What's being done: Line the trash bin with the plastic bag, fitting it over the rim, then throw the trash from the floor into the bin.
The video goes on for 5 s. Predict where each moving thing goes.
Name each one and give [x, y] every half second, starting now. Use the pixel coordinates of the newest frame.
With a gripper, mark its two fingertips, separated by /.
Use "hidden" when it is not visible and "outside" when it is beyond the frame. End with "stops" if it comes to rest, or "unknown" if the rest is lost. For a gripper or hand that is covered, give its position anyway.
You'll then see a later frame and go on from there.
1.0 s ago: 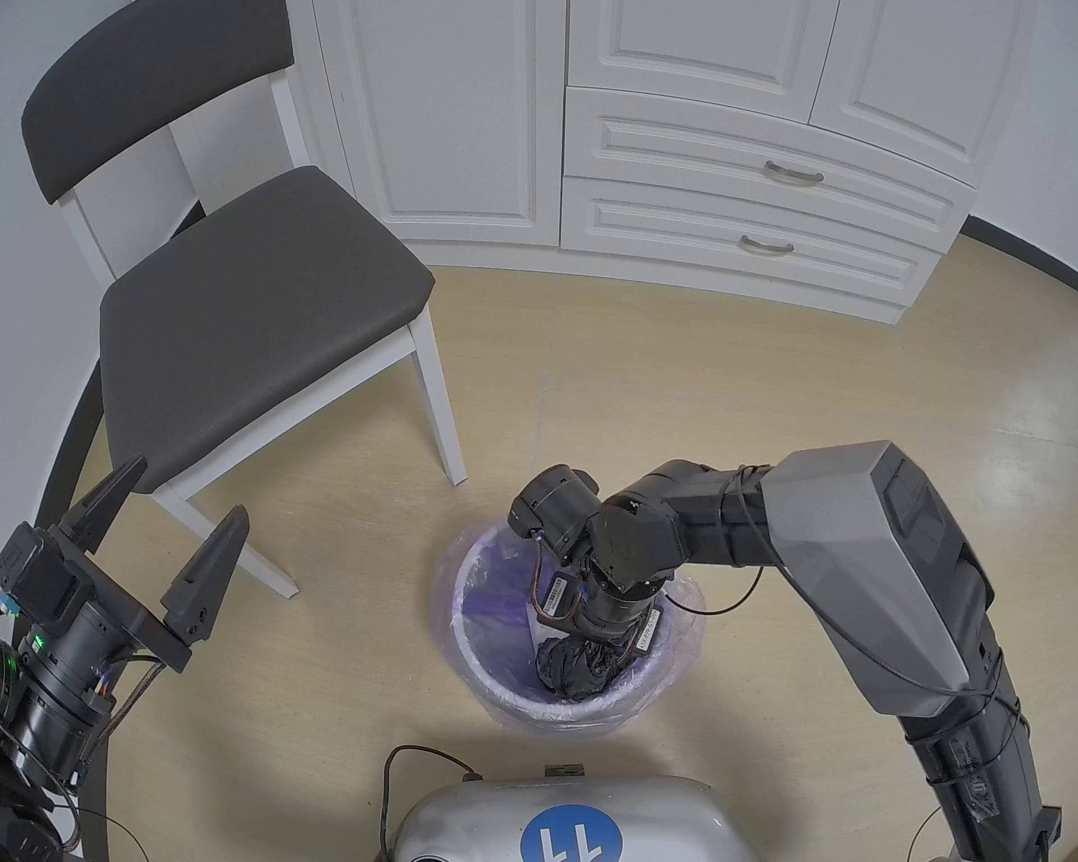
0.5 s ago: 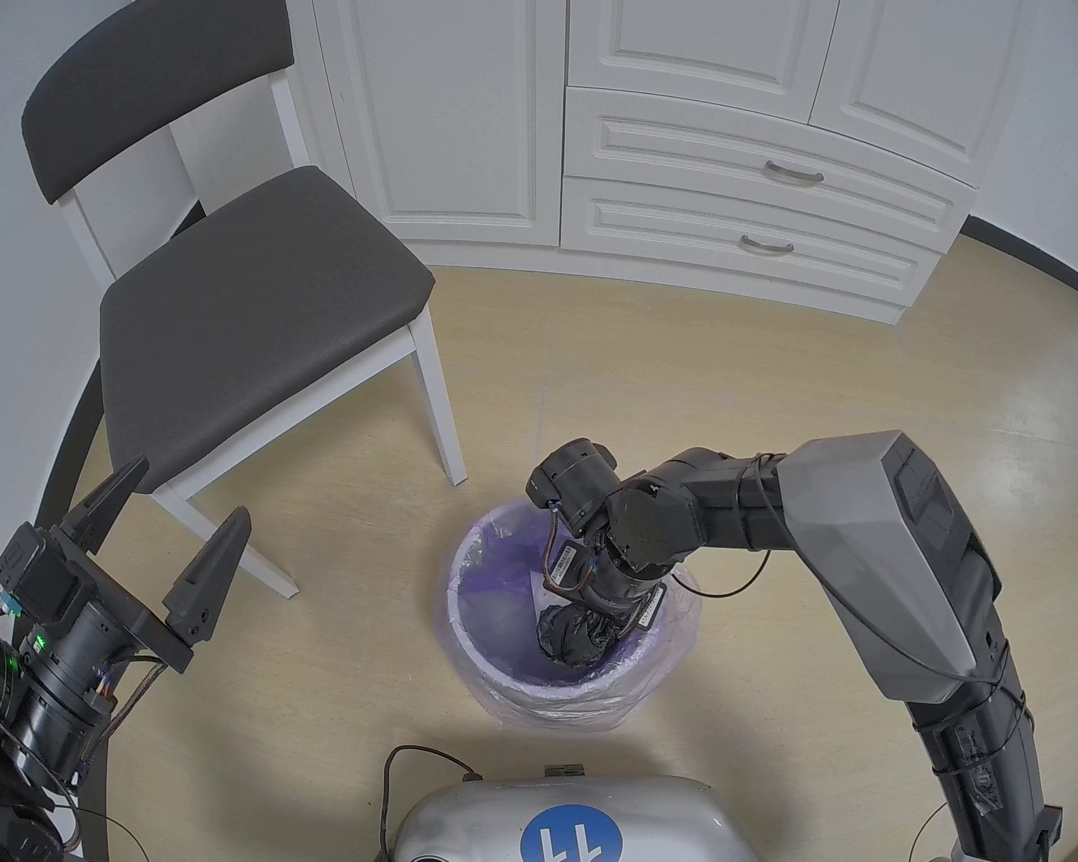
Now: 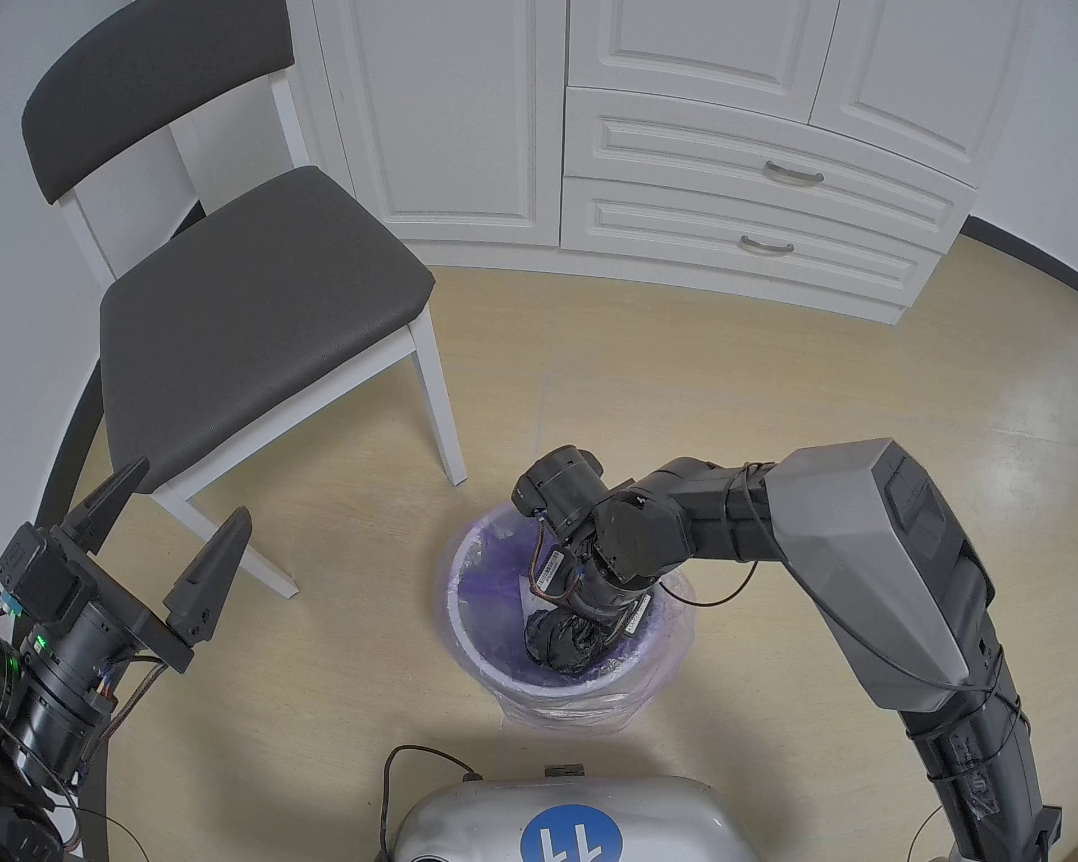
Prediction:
robot's left gripper: [145, 464]/[241, 514] [145, 465]/[241, 514] [148, 469]/[244, 518] [150, 473]/[247, 523] [151, 475]/[248, 525] [152, 475]/[248, 525] [153, 475]/[249, 526] [151, 475]/[246, 524] [166, 445]/[262, 481] [80, 378]/[165, 380] outside/[46, 330]
robot's right gripper: [573, 607]/[581, 611] [540, 582]/[617, 622] [561, 523]/[647, 567] [609, 557]/[700, 563] [643, 594]/[648, 593] [596, 631]/[600, 629] [577, 618]/[581, 617] [614, 564]/[618, 564] [830, 490]/[834, 490] [998, 409]/[1002, 410] outside

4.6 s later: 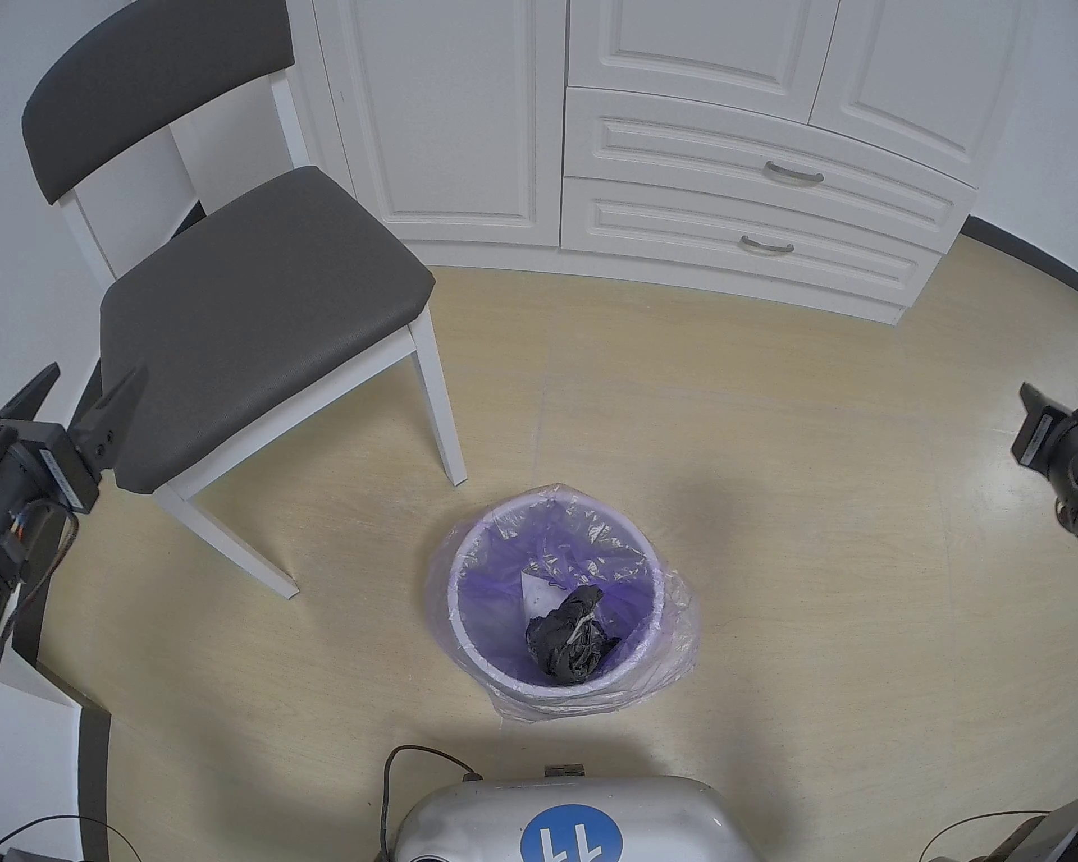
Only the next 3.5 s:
robot's left gripper: [55, 371]/[138, 366] outside/[20, 304] outside outside outside outside outside/[45, 706] [43, 721]/[116, 755]
robot's right gripper: [1026, 389]/[1029, 391] outside outside outside outside [1068, 679]/[1071, 678] [1033, 713]/[1036, 710] [1035, 714]/[1038, 712]

